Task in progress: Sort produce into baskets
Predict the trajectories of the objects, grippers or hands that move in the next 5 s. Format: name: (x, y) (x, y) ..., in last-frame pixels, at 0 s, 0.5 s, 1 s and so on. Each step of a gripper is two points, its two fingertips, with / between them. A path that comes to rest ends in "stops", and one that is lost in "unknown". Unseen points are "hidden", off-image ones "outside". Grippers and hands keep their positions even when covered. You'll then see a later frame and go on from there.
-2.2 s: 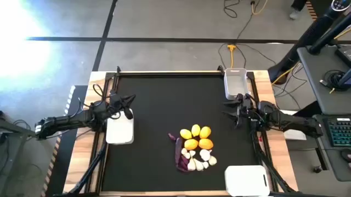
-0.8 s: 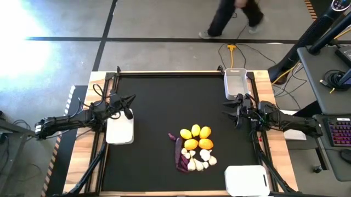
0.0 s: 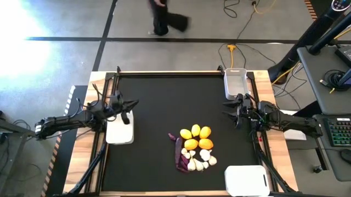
left gripper: (139, 100)/(138, 102) (144, 104)/(143, 105) (156, 116)/(156, 117) (170, 129)/(168, 132) (177, 137)/(174, 141) (176, 134)/(172, 142) (172, 133)/(169, 141) (169, 133)/(167, 140) (167, 134)/(164, 140) (166, 135)/(163, 140) (164, 136)/(162, 140)

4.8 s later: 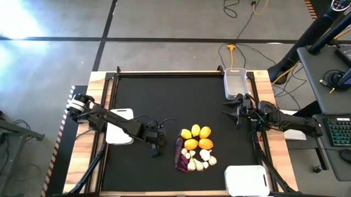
left gripper: (165, 136)/(163, 140) (161, 135)/(160, 139) (157, 134)/(156, 138) (151, 131)/(149, 136) (143, 128)/(141, 133) (135, 124)/(133, 130) (149, 130)/(145, 137) (168, 138)/(163, 145) (179, 144)/(172, 151) (184, 148)/(175, 155) (182, 150)/(176, 155)

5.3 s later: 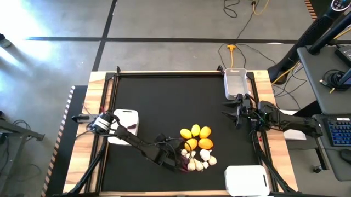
long dark eggplant: (179, 150) (159, 140) (139, 130) (126, 124) (125, 125) stops
left gripper: (182, 151)/(177, 154) (161, 141)/(156, 144) (141, 130)/(136, 134) (135, 126)/(129, 130) (149, 130)/(142, 137) (163, 135)/(156, 143) (178, 152)/(174, 164) (180, 161)/(178, 171) (183, 165)/(180, 172) (168, 153)/(165, 158) (149, 137)/(146, 141)
right gripper: (222, 103)/(222, 112) (222, 103)/(222, 112) (222, 103)/(222, 112) (223, 103)/(222, 112) (224, 103)/(223, 111) (225, 102)/(224, 110) (219, 115)/(222, 124) (214, 124)/(218, 134) (210, 126)/(214, 136) (209, 127)/(212, 137) (209, 128)/(211, 137)

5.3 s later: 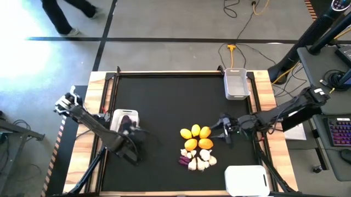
golden yellow lemon: (205, 132) (205, 132) (205, 132) (205, 132) (204, 132) (205, 125) hidden hidden hidden (236, 83) (236, 83)
left gripper: (137, 127)/(134, 131) (129, 126)/(127, 130) (129, 125)/(126, 130) (132, 123)/(125, 130) (146, 116)/(137, 117) (153, 122)/(152, 127) (155, 121)/(162, 128) stops
right gripper: (208, 129)/(211, 138) (205, 128)/(207, 138) (204, 127)/(205, 138) (203, 127)/(205, 138) (202, 127)/(205, 138) (204, 120)/(205, 130) (225, 89)/(224, 98) (234, 75)/(231, 84) (236, 74)/(231, 84) (237, 73)/(231, 84) (229, 68)/(225, 79)

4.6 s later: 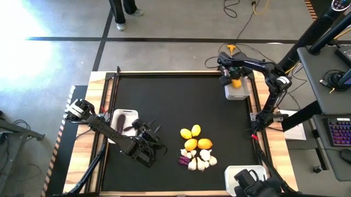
yellow lemon: (196, 130) (196, 130) (196, 130) (196, 130) (196, 128) (197, 117) hidden (233, 83) (235, 91) hidden (235, 91)
right gripper: (237, 73)/(231, 84) (225, 77)/(221, 88) (203, 120)/(205, 133) (193, 124)/(197, 136) (194, 123)/(198, 132) (203, 104)/(205, 113) (229, 80)/(227, 89) (234, 81)/(232, 90) (235, 81)/(232, 93) (224, 86)/(223, 99) (207, 125)/(211, 137)

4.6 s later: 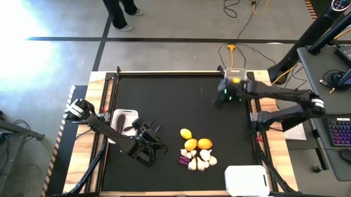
orange-coloured lemon: (205, 144) (205, 144) hidden hidden hidden hidden hidden hidden (231, 81) stops
right gripper: (221, 88)/(220, 100) (203, 135)/(208, 147) (200, 138)/(207, 150) (201, 140)/(207, 150) (210, 126)/(214, 135) (224, 94)/(225, 104) (232, 76)/(229, 85) (226, 78)/(224, 89) (216, 85)/(216, 97) (205, 100)/(206, 112) (194, 115)/(197, 126)

